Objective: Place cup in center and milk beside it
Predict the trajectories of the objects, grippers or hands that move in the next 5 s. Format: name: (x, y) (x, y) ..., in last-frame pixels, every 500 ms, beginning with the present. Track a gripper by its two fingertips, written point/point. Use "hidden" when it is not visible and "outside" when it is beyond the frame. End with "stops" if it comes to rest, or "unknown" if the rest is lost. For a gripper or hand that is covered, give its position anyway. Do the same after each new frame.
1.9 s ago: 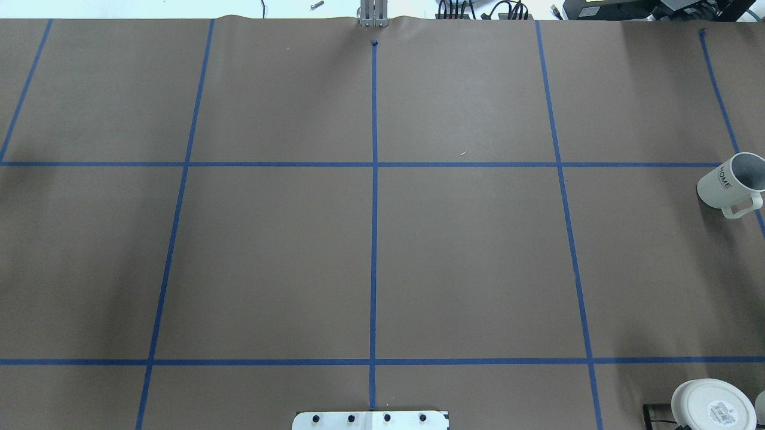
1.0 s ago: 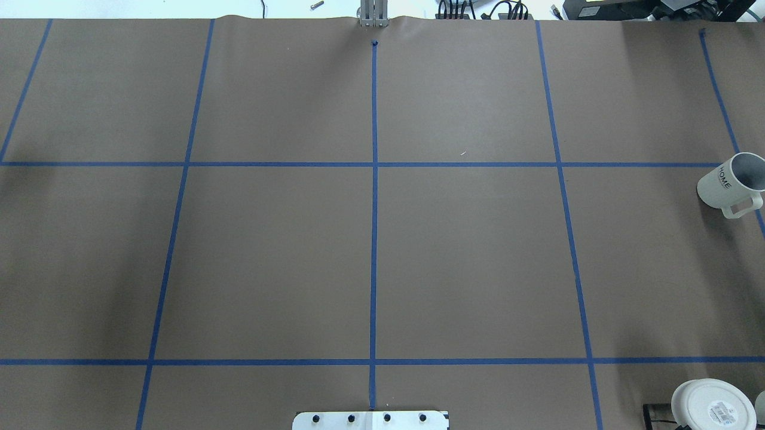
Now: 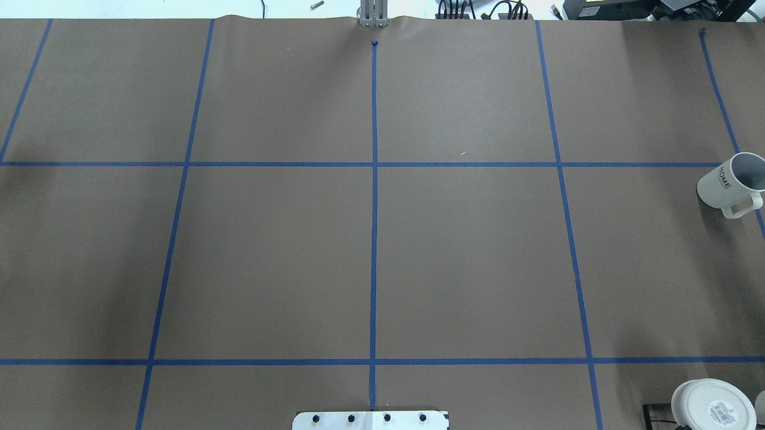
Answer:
white mug: (732, 184) (732, 184) (732, 184) (732, 184) (732, 184) (732, 184) (732, 184) (731, 184) (722, 155) (654, 127) (540, 114)
robot's right gripper: outside outside outside (762, 155)/outside (749, 163)/outside (746, 166)/outside (751, 177)/outside (762, 185)/(764, 185) (748, 147)/(750, 147) (678, 78)/(680, 79) (544, 79)/(546, 80)

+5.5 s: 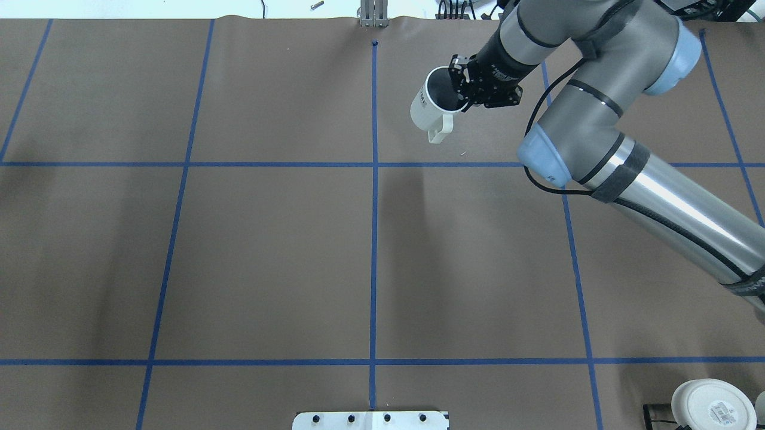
white mug: (436, 103) (399, 123) (386, 137) (390, 149) stops
robot's right gripper: (459, 109)/(461, 110) (416, 130)/(418, 131) (404, 143)/(406, 143) (409, 151)/(411, 152) (390, 151)/(415, 160) (396, 117)/(441, 136) (472, 85)/(517, 106) (568, 77)/(615, 94) (616, 105)/(664, 117) (633, 122)/(682, 131) (636, 127)/(685, 136)

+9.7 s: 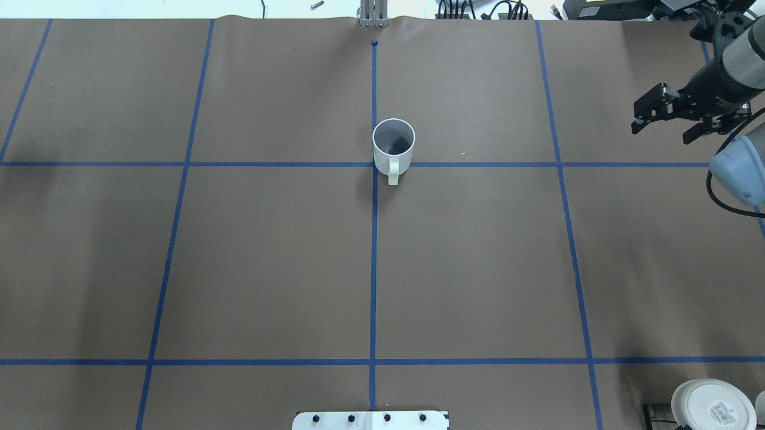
blue and white milk carton: hidden hidden hidden (17, 129) (161, 128) (287, 143) (328, 142) (345, 140) stops
robot's left gripper: outside outside outside outside (148, 108)/(171, 108) (269, 126)/(292, 121) (321, 127)/(344, 121) (329, 125)/(351, 119) (313, 117)/(361, 104) (226, 115)/(275, 106) (50, 125)/(98, 125)
robot's right gripper: (634, 132)/(683, 140) (634, 132)/(682, 141) (633, 133)/(682, 141) (633, 133)/(682, 141) (633, 133)/(682, 141) (633, 133)/(682, 141) (633, 134)/(681, 141) (633, 134)/(682, 141) (633, 134)/(682, 141) (652, 143)/(699, 150) (715, 119)/(764, 123)

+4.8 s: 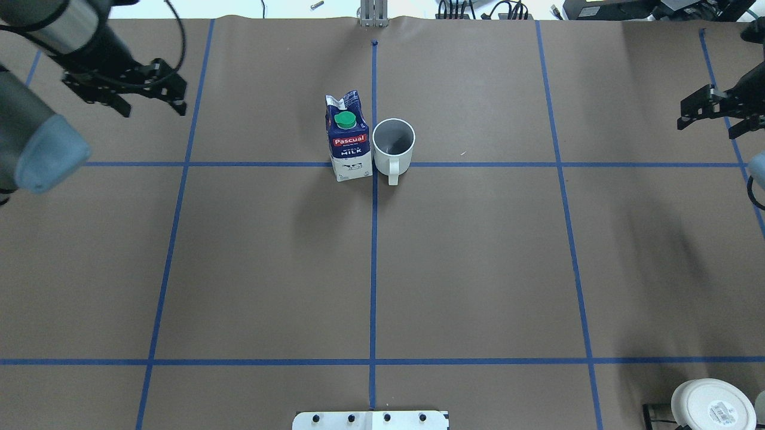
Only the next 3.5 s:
robot's left gripper: (136, 115)/(185, 113) outside outside outside outside outside stops
robot's right gripper: (680, 128)/(729, 135) (740, 129)/outside (763, 156)/outside outside outside outside stops

